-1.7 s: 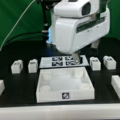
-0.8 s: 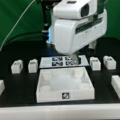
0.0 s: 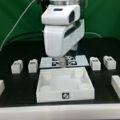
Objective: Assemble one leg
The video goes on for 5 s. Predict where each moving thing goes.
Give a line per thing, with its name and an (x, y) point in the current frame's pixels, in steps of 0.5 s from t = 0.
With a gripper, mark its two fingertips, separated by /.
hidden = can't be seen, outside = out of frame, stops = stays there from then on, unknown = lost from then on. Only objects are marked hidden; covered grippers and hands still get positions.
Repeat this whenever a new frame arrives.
white square tabletop: (65, 85) (65, 85) (65, 85) (65, 85) (65, 85) (65, 84) (66, 84) (71, 85) (81, 87) (87, 90) (87, 91)
gripper: (65, 66)/(72, 57) (66, 67)/(68, 59) (59, 69)/(60, 61) (62, 72)/(59, 64) (62, 77)/(59, 68) (61, 75)/(60, 70) (60, 73)/(60, 72) (60, 73)/(60, 72) (77, 74)/(77, 73) (85, 77)/(85, 76) (80, 78)/(79, 77)

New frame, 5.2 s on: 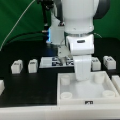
gripper: (80, 79)/(80, 77) (81, 81)/(81, 80) (84, 80)/(84, 79) (83, 83)/(82, 77) (85, 84)/(84, 73) (79, 73)/(80, 64) (76, 60)/(80, 53) (73, 59)/(83, 53) (80, 56)/(97, 53) (97, 53)/(114, 50) (111, 52)/outside

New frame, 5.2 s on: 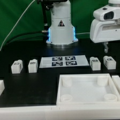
white table leg with tags: (110, 63) (110, 63) (110, 63) (110, 63) (110, 63) (110, 63) (110, 63) (109, 63) (109, 59) (108, 50) (106, 35)
gripper: (110, 52)/outside (108, 52)/outside (108, 55)/outside (105, 57)/outside (106, 60)/outside (104, 65)/(119, 63) (103, 67)/(118, 65) (107, 66)/(114, 65) (108, 65)/(115, 64) (108, 48)/(115, 47) (104, 36)/(112, 35)

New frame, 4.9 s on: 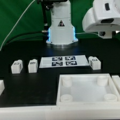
white table leg with tags: (105, 34) (108, 39) (103, 49) (105, 51) (104, 53) (109, 56) (111, 59) (110, 65) (114, 72) (114, 75) (113, 77)
gripper: (104, 35)/(112, 34) (106, 40)/(114, 39) (100, 46)/(109, 44) (102, 46)/(111, 45) (100, 47)/(109, 45) (107, 48)/(118, 46) (108, 50)/(119, 48) (103, 55)/(115, 54) (108, 63)/outside (109, 63)/outside (108, 65)/outside

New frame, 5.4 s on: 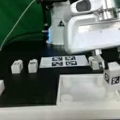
white table leg with tags: (113, 79) (112, 82) (114, 85) (114, 85) stops
gripper: (107, 70)/(119, 67) (107, 72)/(118, 70) (109, 76)/outside (109, 76)/(119, 74) (108, 75)/(119, 73) (102, 76)/outside (101, 76)/outside (101, 66)/outside (104, 68)/outside (100, 73)/outside (104, 71)/outside

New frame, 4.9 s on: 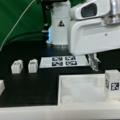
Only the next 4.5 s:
white square tabletop: (88, 94) (88, 94) (88, 94) (88, 94) (90, 94) stops
white table leg with tags: (113, 86) (113, 86) (113, 86) (113, 86) (115, 86) (115, 86) stops
gripper: (102, 70)/outside (105, 78)/outside (101, 85)/outside (108, 84)/(119, 82) (109, 83)/outside (107, 82)/(119, 84) (108, 81)/(116, 85) (113, 78)/outside (110, 79)/outside (105, 82)/outside

